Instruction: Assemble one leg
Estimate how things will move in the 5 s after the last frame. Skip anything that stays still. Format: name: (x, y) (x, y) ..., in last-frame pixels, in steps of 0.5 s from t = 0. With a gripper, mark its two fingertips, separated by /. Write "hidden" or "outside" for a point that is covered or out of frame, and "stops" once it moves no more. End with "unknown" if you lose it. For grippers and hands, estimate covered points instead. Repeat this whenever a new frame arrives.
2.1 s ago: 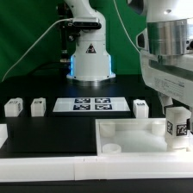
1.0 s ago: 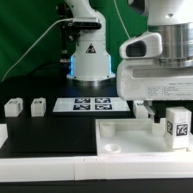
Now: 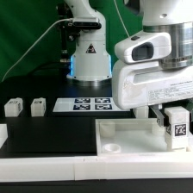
gripper: (168, 125)/(184, 122) (168, 125)/(185, 122) (170, 123)/(187, 125) (175, 121)/(187, 126) (175, 119)/(188, 128) (172, 117)/outside (164, 120)/outside (156, 124)/outside (160, 125)/(191, 122) (167, 124)/(184, 123) (167, 123)/(185, 124)

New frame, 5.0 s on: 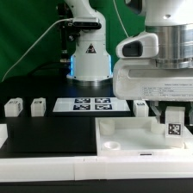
gripper: (167, 123)/(185, 124) (170, 121)/(184, 126) (174, 120)/(182, 127) (168, 117)/(191, 130) (160, 121)/outside (156, 125)/outside (158, 126)/(187, 122) (165, 125)/(181, 123) (167, 123)/(185, 125) (172, 121)/(186, 126) (176, 120)/(183, 127)

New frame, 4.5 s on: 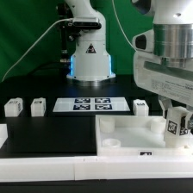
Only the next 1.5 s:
gripper: (172, 121)/(186, 126) (176, 120)/(183, 127) (179, 120)/(180, 127) (179, 118)/(182, 129)

